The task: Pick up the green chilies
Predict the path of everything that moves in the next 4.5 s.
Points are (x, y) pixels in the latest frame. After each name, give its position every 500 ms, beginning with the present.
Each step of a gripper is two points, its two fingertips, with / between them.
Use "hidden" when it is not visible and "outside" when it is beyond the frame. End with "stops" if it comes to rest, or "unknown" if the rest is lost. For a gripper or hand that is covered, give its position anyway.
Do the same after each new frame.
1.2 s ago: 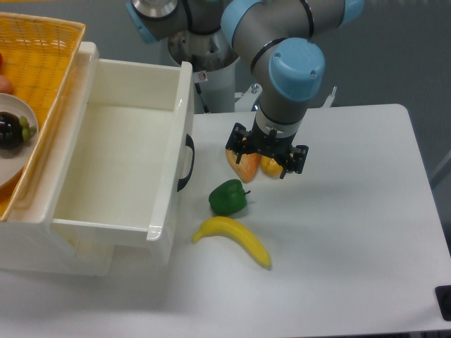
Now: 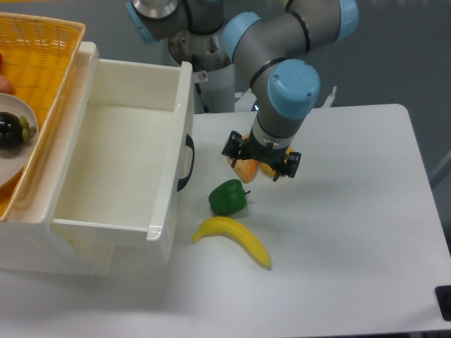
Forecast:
green bell pepper: (228, 197) (228, 197) (228, 197) (228, 197) (228, 197) (228, 197) (228, 197) (229, 199) (230, 201) (250, 196)
gripper: (272, 175)/(233, 163) (271, 194)/(236, 175) (266, 201)/(238, 175) (245, 206)/(222, 178) (242, 207)/(221, 178) (242, 208)/(221, 180) (242, 209)/(221, 181) (241, 209)/(222, 184) (238, 204)/(230, 194) (260, 197)/(252, 188)

